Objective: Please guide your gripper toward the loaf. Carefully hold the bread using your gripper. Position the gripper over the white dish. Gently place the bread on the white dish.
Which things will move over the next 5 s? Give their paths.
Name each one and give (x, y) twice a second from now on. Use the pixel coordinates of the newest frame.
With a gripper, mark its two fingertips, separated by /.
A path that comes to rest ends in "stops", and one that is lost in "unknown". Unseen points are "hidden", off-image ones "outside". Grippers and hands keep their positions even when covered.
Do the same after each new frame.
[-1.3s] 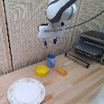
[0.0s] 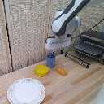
orange bread loaf: (62, 72) (62, 72) (62, 72) (62, 72) (62, 72) (62, 72) (63, 65) (64, 55) (60, 50) (51, 55) (39, 65)
gripper: (62, 53)/(54, 55) (65, 58)/(58, 60) (67, 63)/(60, 65) (66, 67)/(59, 69) (67, 70)/(60, 72) (66, 71)/(61, 72) (66, 66)/(62, 68) (68, 54)/(63, 55) (64, 48)/(59, 49) (55, 52)/(49, 54) (44, 60)/(38, 62)

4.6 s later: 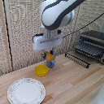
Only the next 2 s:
orange bread loaf: (49, 56) (36, 67) (28, 78) (27, 88) (28, 92)
gripper: (53, 54)/(47, 56) (42, 62)/(35, 65) (30, 76)/(22, 80) (31, 89)/(23, 92) (30, 91)/(23, 95)

